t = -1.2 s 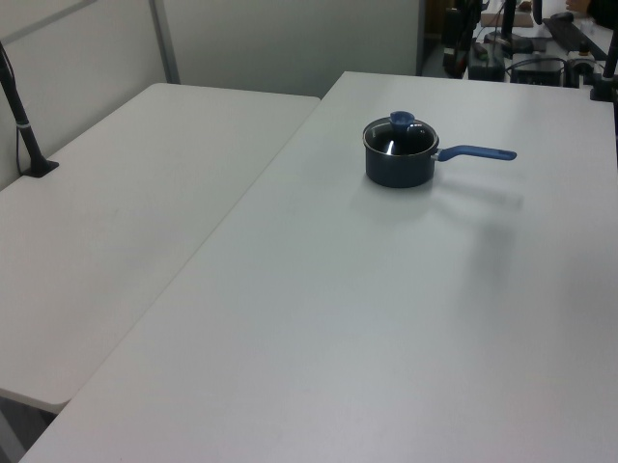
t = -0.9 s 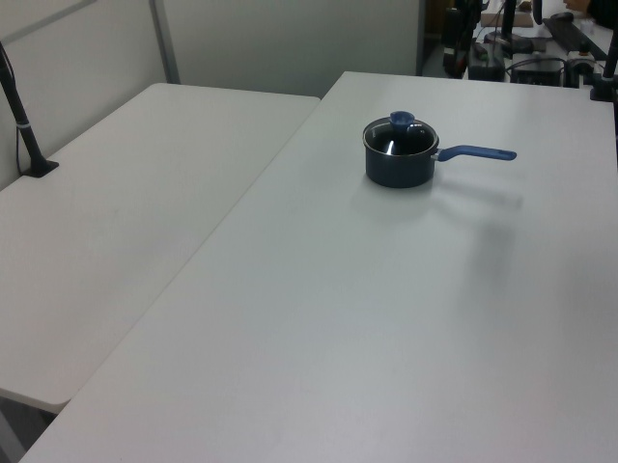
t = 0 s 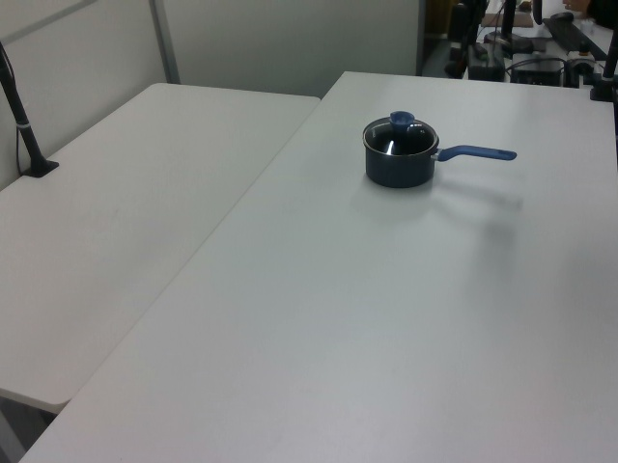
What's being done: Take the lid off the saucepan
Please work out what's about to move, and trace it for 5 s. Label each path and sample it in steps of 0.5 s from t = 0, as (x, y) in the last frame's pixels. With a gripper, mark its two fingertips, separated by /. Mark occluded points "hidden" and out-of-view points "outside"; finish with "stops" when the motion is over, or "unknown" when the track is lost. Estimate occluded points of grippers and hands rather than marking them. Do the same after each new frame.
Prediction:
glass lid with blue knob: (401, 135) (401, 135) (401, 135) (401, 135) (412, 125) (431, 121) (471, 191) (447, 239) (432, 252) stops
gripper: (469, 46)/(456, 62) (455, 53)/(441, 69) (415, 106)/(394, 122) (411, 115)/(390, 131) (407, 116)/(392, 127) (435, 96)/(423, 109) (468, 177)/(460, 190) (445, 222)/(437, 236) (433, 227)/(421, 245) (434, 149)/(419, 170) (469, 70)/(445, 85)

